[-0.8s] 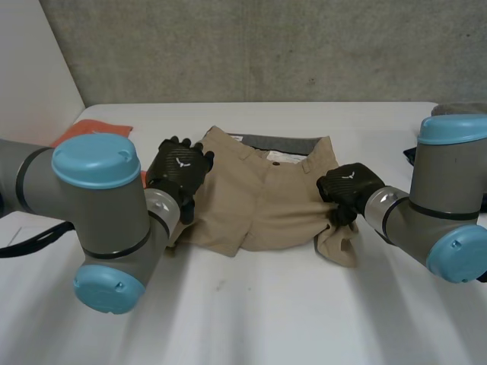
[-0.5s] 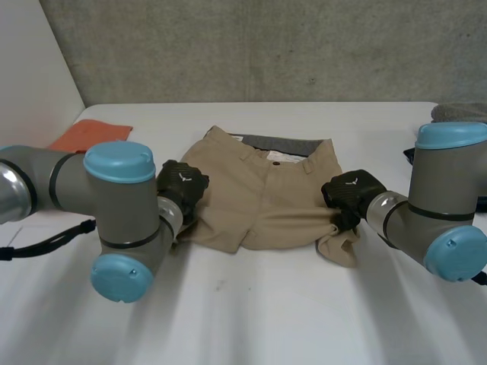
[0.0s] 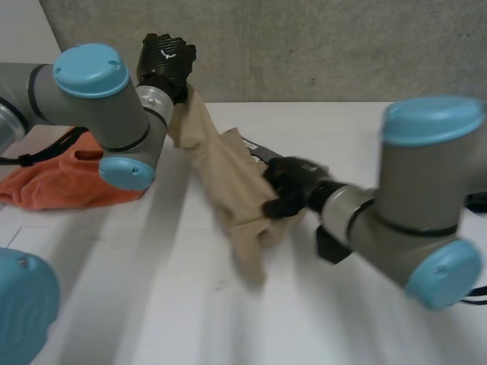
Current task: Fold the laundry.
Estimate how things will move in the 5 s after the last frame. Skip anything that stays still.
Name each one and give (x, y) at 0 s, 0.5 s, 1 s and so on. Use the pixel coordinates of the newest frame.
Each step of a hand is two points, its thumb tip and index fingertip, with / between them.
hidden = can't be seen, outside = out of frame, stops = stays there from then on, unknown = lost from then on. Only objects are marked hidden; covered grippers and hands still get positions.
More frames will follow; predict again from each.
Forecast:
khaki shorts: (234, 184) (218, 202) (218, 202) (227, 199) (240, 184) (251, 184) (262, 185) (268, 185) (270, 184) (276, 193) (283, 204)
left black-gloved robot hand: (181, 100)/(189, 82) (146, 142)/(156, 68) (157, 285)/(167, 224) (199, 250)/(204, 232) (135, 125)/(145, 100) (145, 160)/(159, 120) (155, 194)/(174, 139) (160, 216)/(179, 162) (161, 228)/(178, 188) (170, 216)/(187, 183) (180, 199)/(199, 171)
right black-gloved robot hand: (266, 210)/(272, 191) (313, 224)/(276, 159) (294, 205)/(263, 183) (332, 195)/(312, 174) (371, 175)/(355, 150) (362, 206)/(344, 170) (353, 236)/(332, 190) (345, 247)/(323, 204) (338, 244)/(316, 215) (351, 240)/(331, 216) (368, 236)/(352, 215)

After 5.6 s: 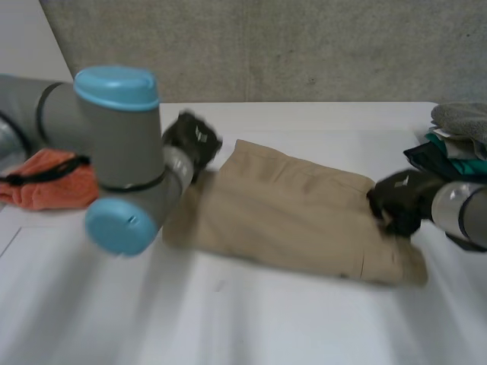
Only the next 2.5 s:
khaki shorts: (291, 217) (290, 205) (289, 194) stops
left black-gloved robot hand: (193, 178)/(214, 156) (194, 171)/(213, 130) (195, 165)/(211, 103) (194, 172)/(210, 104) (197, 177)/(213, 108) (198, 180)/(215, 111)
right black-gloved robot hand: (388, 230)/(377, 214) (376, 212)/(366, 186) (364, 193)/(354, 159) (364, 182)/(360, 166) (409, 187)/(402, 181) (386, 189)/(377, 160)

